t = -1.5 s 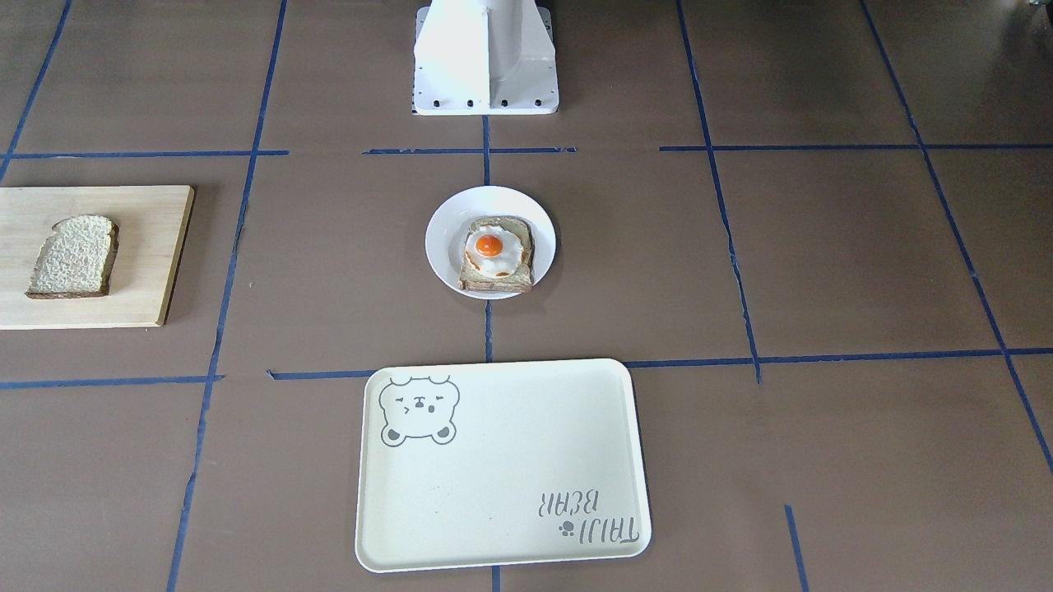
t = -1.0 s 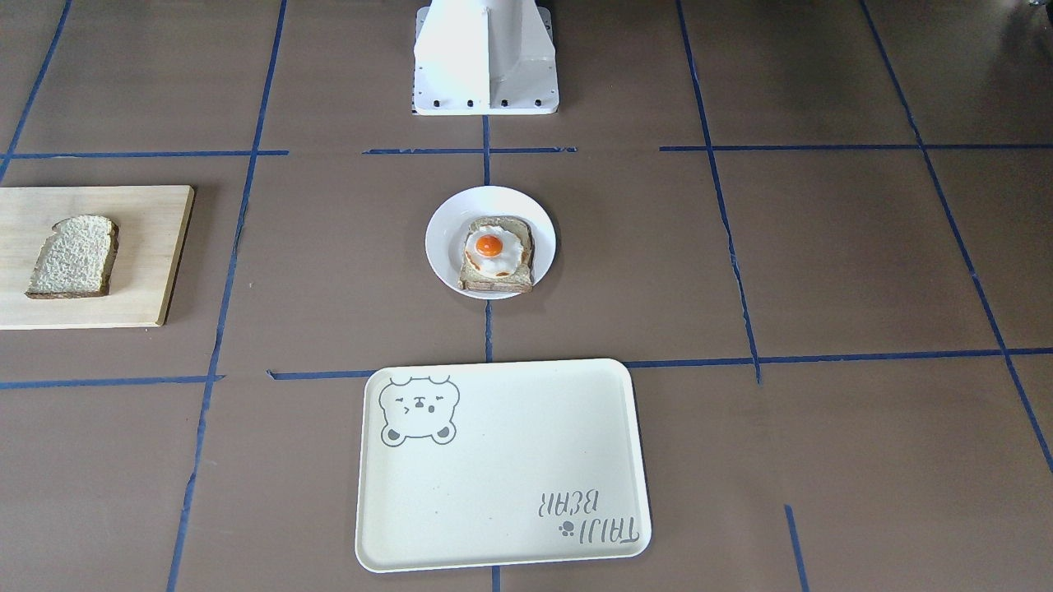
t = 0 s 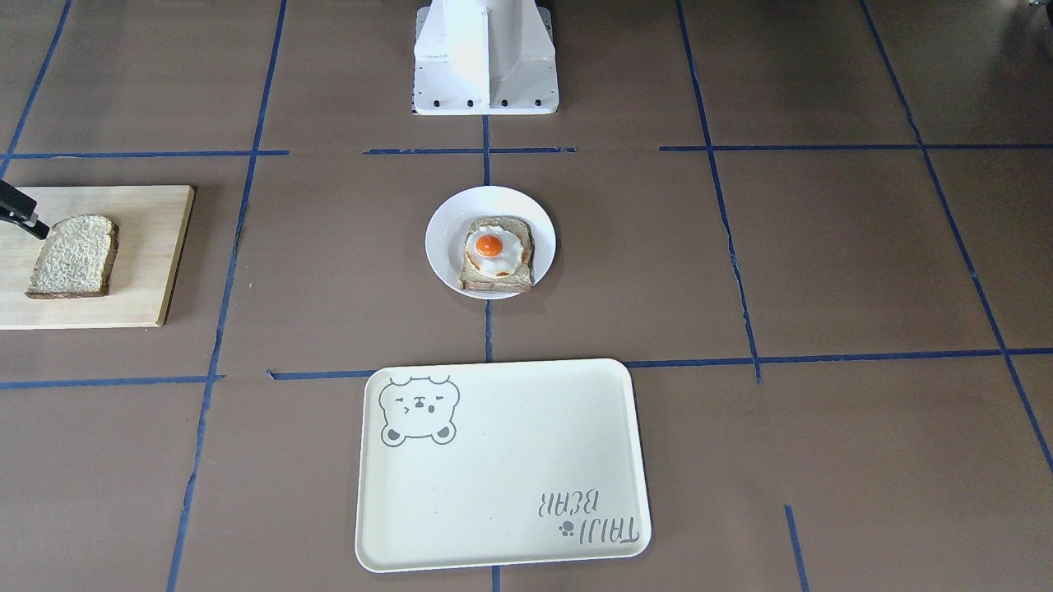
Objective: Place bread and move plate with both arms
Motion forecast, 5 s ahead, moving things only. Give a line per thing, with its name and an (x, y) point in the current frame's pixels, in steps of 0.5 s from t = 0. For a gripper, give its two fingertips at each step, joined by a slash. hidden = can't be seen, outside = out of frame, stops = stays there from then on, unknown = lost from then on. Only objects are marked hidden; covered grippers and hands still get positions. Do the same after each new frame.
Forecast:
loose bread slice: (74, 257) (74, 257) (74, 256) (76, 256) (79, 255) (81, 255) (98, 247) (126, 247) (208, 259) (381, 251) (492, 219)
robot's right gripper: (46, 236)/outside (75, 243)/(33, 250) (81, 244)/(42, 251) (81, 243)/(45, 249) (76, 245)/(57, 248) (73, 244)/(67, 245) (84, 232)/(77, 234) (93, 229)/(89, 231) (161, 244)/(158, 246) (365, 230)/(362, 232) (473, 197)/(470, 198)

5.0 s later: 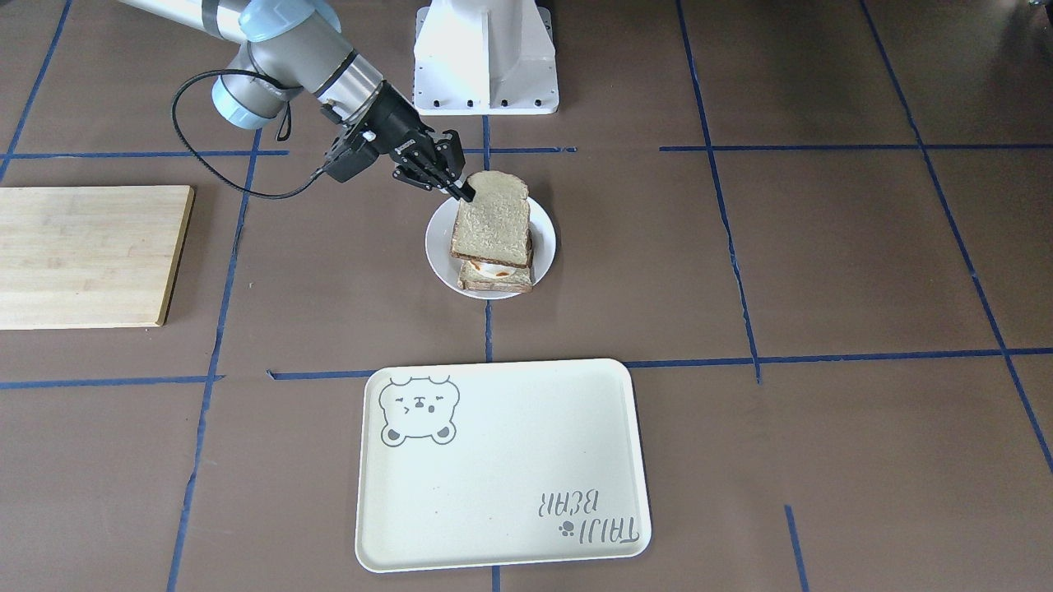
loose bread slice: (492, 219) (493, 225) (494, 231) (496, 236) stops
robot's left gripper: outside outside outside outside outside outside outside outside outside outside/(1036, 197) (979, 223)/(925, 203)
robot's right gripper: (472, 197)/(469, 199) (479, 197)/(476, 199) (479, 205)/(476, 206) (478, 214)/(474, 215) (477, 217)/(474, 219) (495, 214)/(461, 225) (456, 227)/(402, 235) (329, 253)/(263, 260) (136, 260)/(63, 278) outside outside

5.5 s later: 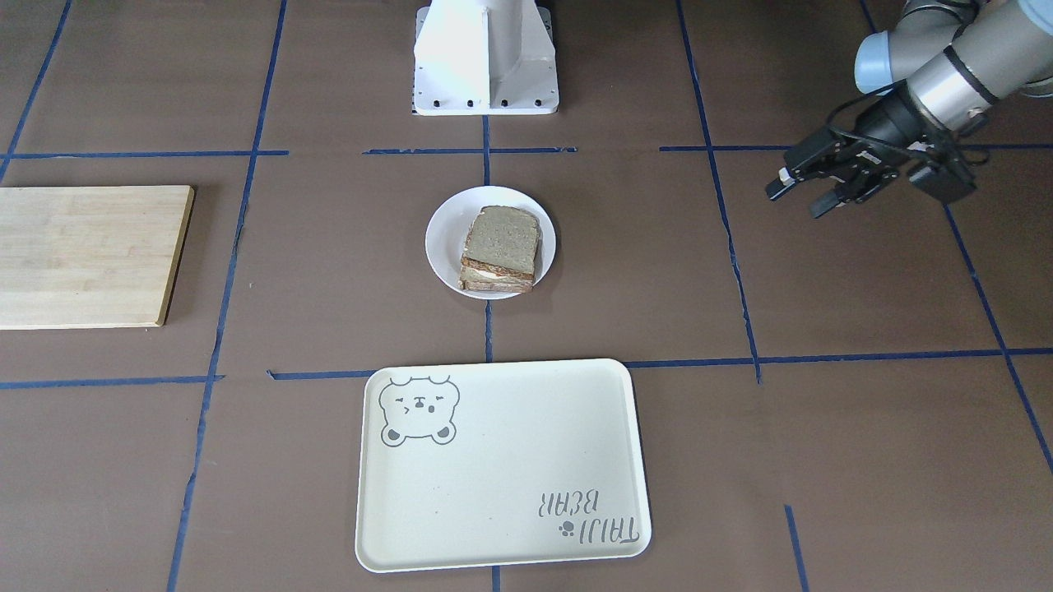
robot's left gripper: (809, 212)/(769, 195) (717, 211)/(682, 193) (629, 218)/(596, 201) (587, 236)/(561, 225) (563, 238)/(547, 232) (557, 243)/(542, 238) (548, 242)/(540, 239) (545, 241)/(537, 238) (537, 237)/(533, 236) (525, 220)/(524, 220) (530, 226)/(529, 225)

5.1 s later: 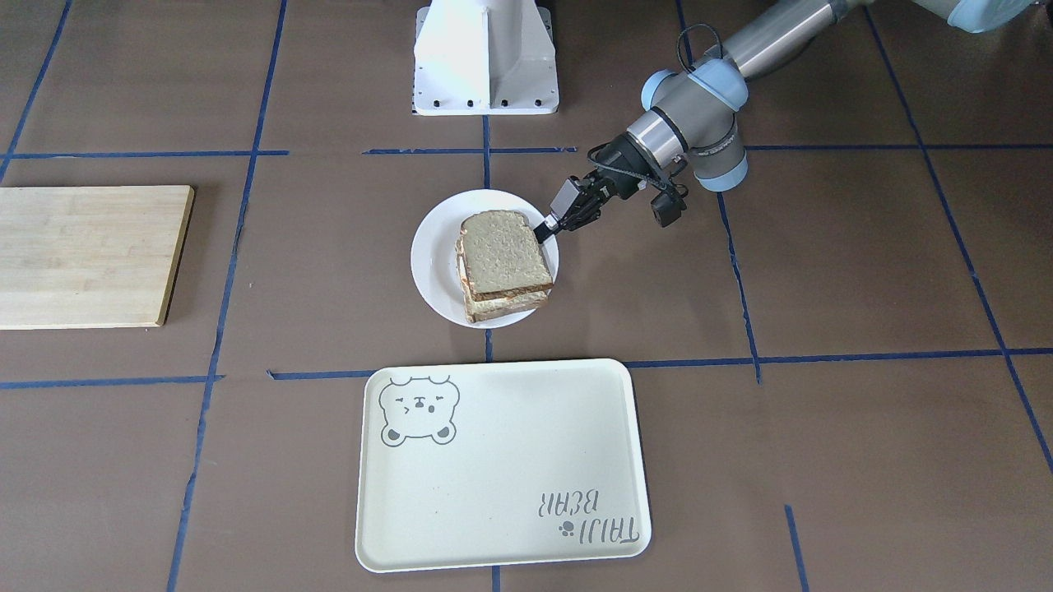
loose bread slice: (502, 255) (530, 354) (527, 429) (521, 465) stops
white plate with egg toast: (485, 258) (511, 357) (507, 432) (503, 468) stops
robot's left gripper: (536, 237)/(535, 236) (561, 321)/(560, 321) (565, 404)/(565, 405) (546, 425)/(544, 427) (581, 407)/(559, 416) (655, 331)/(606, 337) (793, 257)/(726, 251) (981, 222)/(905, 210) outside/(1029, 166) outside/(1045, 155) outside/(1048, 144)

